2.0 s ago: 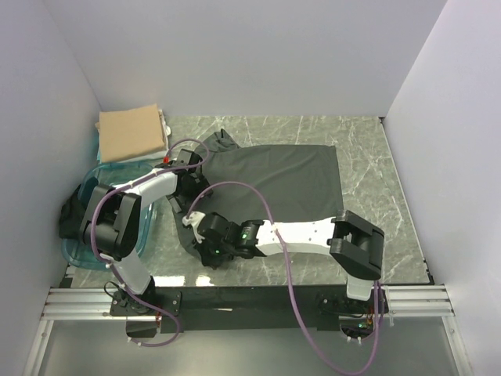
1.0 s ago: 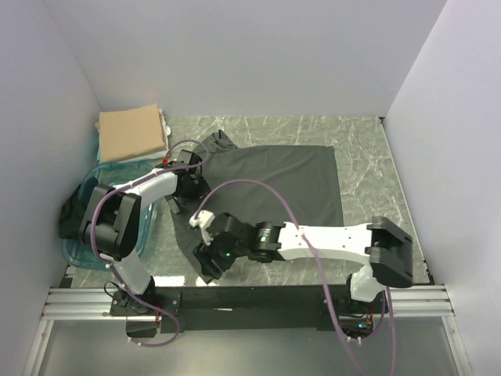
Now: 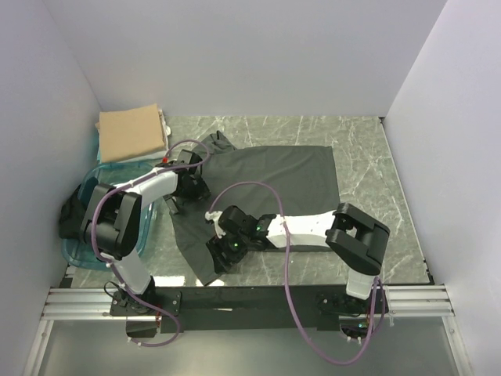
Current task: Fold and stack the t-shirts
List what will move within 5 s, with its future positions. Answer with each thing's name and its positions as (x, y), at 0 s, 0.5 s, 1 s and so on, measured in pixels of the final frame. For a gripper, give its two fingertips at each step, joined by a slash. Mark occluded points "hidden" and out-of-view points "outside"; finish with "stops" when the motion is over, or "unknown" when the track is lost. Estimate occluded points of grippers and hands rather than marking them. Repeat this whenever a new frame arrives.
dark grey t-shirt: (252, 202) (252, 203) (252, 202) (252, 199) (253, 196) (253, 192) stops
robot's left gripper: (182, 212)/(204, 200) (182, 211)/(204, 200) (181, 202)/(204, 189) (186, 191)/(208, 180) (186, 181)/(208, 172) (192, 167)/(214, 158) (193, 196)/(219, 185) (180, 269)/(205, 258) (189, 268)/(204, 262) (202, 260)/(202, 260) (199, 256)/(199, 256)
robot's right gripper: (216, 273)/(228, 261) (220, 270)/(232, 257) (255, 200)/(273, 198) (304, 193)/(322, 198) (310, 188)/(327, 194) (314, 174)/(332, 181) (342, 168)/(364, 184) (348, 199)/(365, 217) (336, 214)/(353, 231) (332, 226)/(348, 243) (329, 234)/(341, 246)

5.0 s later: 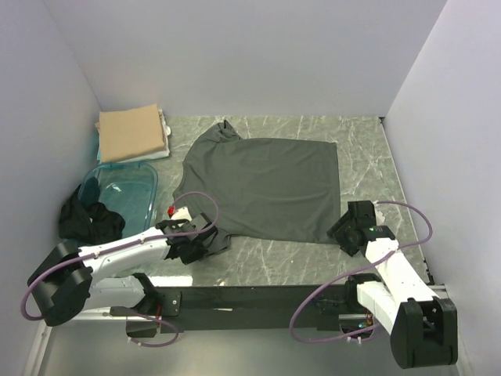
dark grey t-shirt: (254, 190) (255, 189) (257, 187) (258, 184) (258, 180) (258, 176) (259, 175) stops
robot's left gripper: (199, 256)/(199, 256) (200, 253)/(200, 253) (203, 243)/(203, 243) (203, 215)/(203, 215) (203, 190)/(203, 190) (205, 175)/(205, 175) (210, 165)/(210, 165) (219, 160)/(219, 160) (222, 156)/(226, 156) (211, 152)/(234, 154) (203, 191)/(226, 187)
robot's right gripper: (329, 234)/(341, 246) (332, 234)/(338, 240) (337, 236)/(337, 236) (337, 219)/(337, 219) (336, 207)/(336, 207) (338, 198)/(338, 198) (338, 192)/(338, 192) (341, 191)/(341, 191) (342, 192)/(343, 192) (337, 179)/(355, 193) (312, 192)/(331, 203)

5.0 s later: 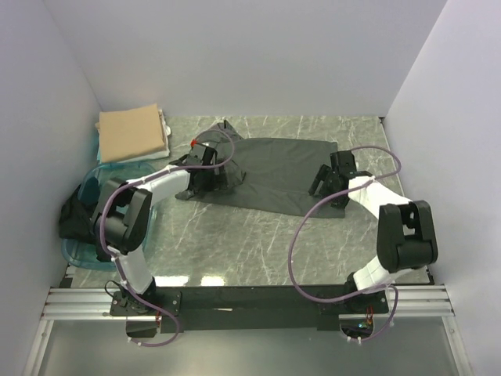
dark grey t-shirt: (260, 173) (258, 173) (253, 184) (252, 200) stops
robot's left gripper: (202, 192)/(225, 188) (182, 196)/(205, 186) (178, 214)/(201, 202) (175, 226)/(199, 212) (192, 150)/(214, 139) (201, 150)/(214, 145) (208, 147)/(210, 147) (203, 150)/(203, 150) (200, 148)/(200, 148) (199, 158)/(199, 158) (198, 165)/(198, 165)
robot's right gripper: (312, 194)/(331, 204) (315, 199)/(335, 209) (316, 210)/(337, 221) (321, 211)/(342, 223) (326, 187)/(348, 198) (326, 192)/(348, 202) (325, 194)/(347, 204) (323, 188)/(344, 199) (322, 159)/(342, 168) (318, 155)/(335, 161) (319, 162)/(334, 166)

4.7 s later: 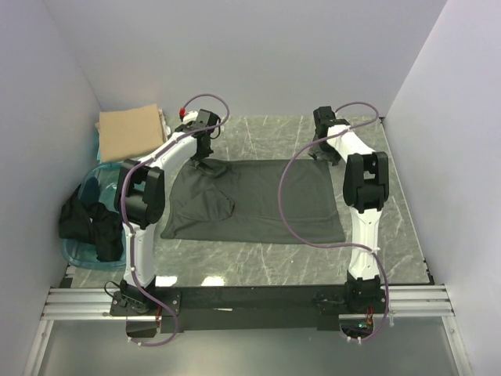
dark grey t-shirt: (252, 201) (252, 202) (252, 203) (252, 204) (253, 208) (253, 210) (253, 212) stops
robot's left gripper: (199, 158)/(199, 158) (198, 166)/(198, 166) (198, 163)/(198, 163) (195, 168)/(195, 168) (194, 177)/(194, 177) (190, 171)/(190, 171) (193, 201)/(193, 201) (192, 208)/(192, 208) (186, 217)/(191, 215) (179, 212)/(204, 200) (195, 208)/(219, 198)
robot's right gripper: (317, 159)/(334, 165) (323, 163)/(331, 166) (327, 166)/(327, 166) (333, 164)/(333, 164) (336, 170)/(336, 170) (336, 170)/(336, 170) (334, 184)/(334, 184) (337, 192)/(337, 192) (335, 202)/(338, 203) (326, 185)/(345, 195) (322, 177)/(342, 186)

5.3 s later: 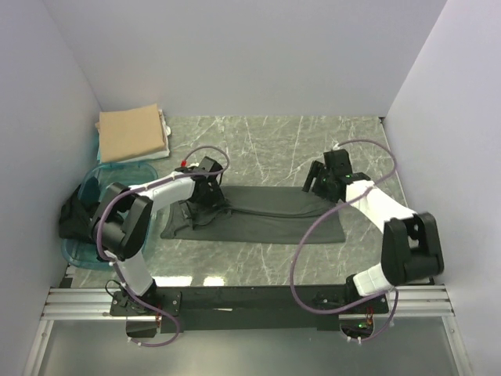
dark grey t-shirt: (253, 214) (254, 207) (261, 201) (264, 196) (265, 195) (265, 195) (265, 195) (265, 195) (265, 195) (264, 190) (263, 175)
robot's left gripper: (194, 216)/(217, 207) (199, 190)/(221, 181) (238, 149)/(256, 139) (255, 141)/(271, 132) (255, 125)/(274, 117) (238, 135)/(262, 128) (222, 248)/(247, 244) (233, 264)/(240, 262) (243, 261)/(243, 261) (245, 247)/(245, 247) (239, 200)/(239, 200)
robot's right gripper: (303, 189)/(322, 196) (293, 206)/(311, 212) (263, 265)/(282, 262) (252, 269)/(271, 261) (255, 242)/(279, 238) (277, 225)/(300, 228) (288, 234)/(310, 239) (291, 250)/(307, 252) (294, 254)/(300, 255) (293, 237)/(293, 237) (290, 199)/(290, 199)

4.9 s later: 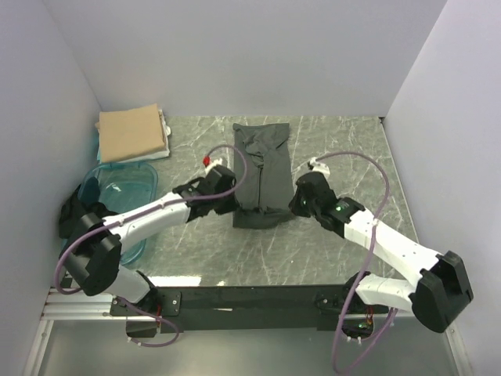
robot's left gripper: (239, 206)/(239, 206) (241, 171)/(241, 171) (234, 165)/(234, 165) (230, 161)/(243, 158) (216, 179)/(240, 173) (206, 204)/(229, 196) (203, 207)/(226, 198) (207, 210)/(229, 201) (225, 208)/(237, 204) (235, 204)/(235, 204) (236, 204)/(236, 204)
robot's right gripper: (291, 205)/(291, 205) (290, 176)/(290, 176) (290, 166)/(290, 166) (282, 158)/(296, 162) (268, 173)/(286, 176) (252, 181)/(269, 183) (250, 161)/(267, 164) (261, 135)/(279, 139) (292, 189)/(308, 195) (294, 199)/(303, 202) (292, 205)/(292, 205)

